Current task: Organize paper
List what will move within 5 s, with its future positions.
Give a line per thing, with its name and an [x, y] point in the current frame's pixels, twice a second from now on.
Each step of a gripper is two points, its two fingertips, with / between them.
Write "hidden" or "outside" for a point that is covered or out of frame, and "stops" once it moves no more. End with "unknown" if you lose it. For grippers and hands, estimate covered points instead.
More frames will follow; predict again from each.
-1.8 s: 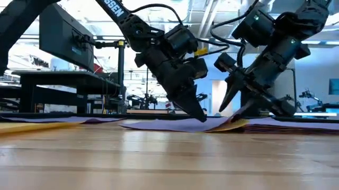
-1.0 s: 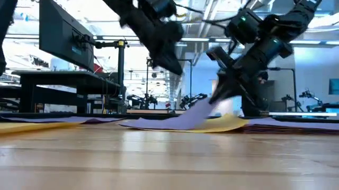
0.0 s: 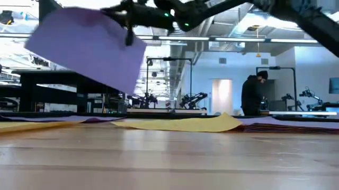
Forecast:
purple paper sheet: [88, 46] [77, 79] [69, 106] [71, 106] [72, 107] [73, 108] [74, 109] [74, 110] [71, 112] [68, 116] [66, 118]
right gripper: [100, 10]/[102, 12] [96, 52]/[98, 53] [93, 86]/[95, 87] [92, 86]/[94, 89] [90, 86]/[94, 90] [89, 88]/[93, 94] [89, 93]/[97, 102] [92, 96]/[101, 105] [97, 100]/[106, 109] [102, 105]/[111, 114] [119, 94]/[128, 102]

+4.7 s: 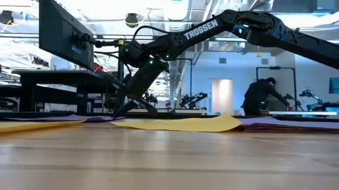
yellow paper sheet: [183, 125] [183, 125] [183, 125] [183, 125] [183, 125] [183, 125] [200, 121] [206, 110] [190, 67] [79, 39] [13, 41]
left gripper: outside outside outside [106, 34]/[109, 33] [147, 84]/[149, 83] [159, 121]/[162, 120] [172, 126]/[175, 126] [165, 93]/[169, 92] [96, 23]/[99, 22] outside outside
right gripper: [104, 107]/[113, 117] [129, 85]/[137, 93] [155, 63]/[162, 69] [188, 61]/[196, 66] [230, 94]/[244, 98] [228, 115]/[243, 122] [202, 109]/[218, 116] [210, 93]/[215, 95] [200, 44]/[202, 45] [103, 7]/[105, 7] [16, 8]/[16, 11]

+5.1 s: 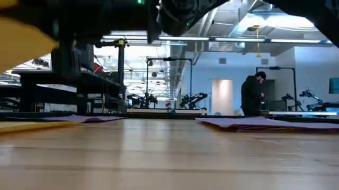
yellow paper sheet: [3, 42] [6, 74] [8, 87] [11, 92] [15, 101] [19, 110] [21, 117] [22, 121] [24, 124] stops
right gripper: [0, 11]/[0, 13] [0, 44]/[0, 47] [0, 53]/[0, 58] [4, 62]/[7, 72] [4, 77]/[14, 96] [5, 89]/[19, 110] [12, 98]/[30, 115] [10, 102]/[33, 122] [13, 107]/[37, 126] [18, 119]/[28, 127] [18, 127]/[22, 132]

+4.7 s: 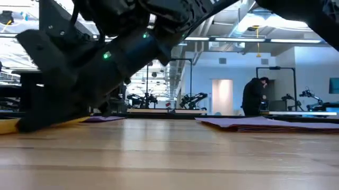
left gripper: outside outside outside outside outside outside outside outside outside [115, 29]/[118, 28] [124, 36]/[127, 36]
right gripper: [17, 125]/[20, 130] [19, 128]/[23, 133] [51, 125]/[55, 129] [59, 122]/[63, 126] [53, 122]/[56, 126] [49, 122]/[52, 126] [45, 122]/[48, 126] [95, 112]/[98, 115] [181, 94]/[185, 95] [225, 95]/[229, 97] [210, 115]/[216, 118]

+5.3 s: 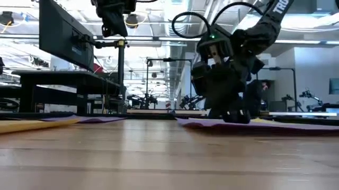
purple paper sheet: [255, 125] [255, 125] [238, 125] [196, 127] [171, 128] [171, 128] [158, 125] [147, 126] [127, 128] [145, 127] [172, 125]
left gripper: [124, 37]/[127, 36] [166, 72]/[169, 71] [184, 93]/[188, 92] [168, 94]/[172, 93] [154, 93]/[157, 92] [148, 109]/[151, 108] [148, 125]/[152, 125] [156, 125]/[159, 124] [147, 121]/[150, 121] [145, 123]/[149, 123] [147, 127]/[150, 127]
right gripper: [207, 120]/[212, 121] [230, 112]/[236, 114] [247, 107]/[253, 109] [254, 107]/[260, 109] [249, 97]/[258, 102] [229, 102]/[244, 111] [205, 110]/[223, 121] [189, 107]/[205, 119] [183, 111]/[191, 120] [181, 110]/[192, 121] [180, 108]/[197, 122]

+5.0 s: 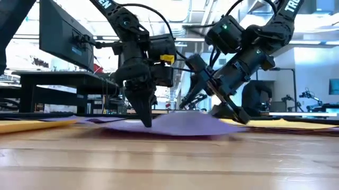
purple paper sheet: [172, 125] [159, 124] [152, 110] [147, 82] [111, 79] [75, 76] [74, 105] [81, 106] stops
left gripper: [147, 127]/[150, 127] [147, 127]/[150, 127] [145, 97]/[149, 96] [133, 25]/[136, 24] outside outside outside outside outside outside outside
right gripper: [180, 108]/[197, 122] [171, 107]/[188, 119] [169, 89]/[180, 97] [173, 59]/[175, 61] [141, 66]/[144, 68] [110, 74]/[112, 76] [103, 93]/[105, 95] [103, 88]/[106, 95] [103, 87]/[107, 98] [103, 85]/[109, 96] [102, 89]/[109, 100]

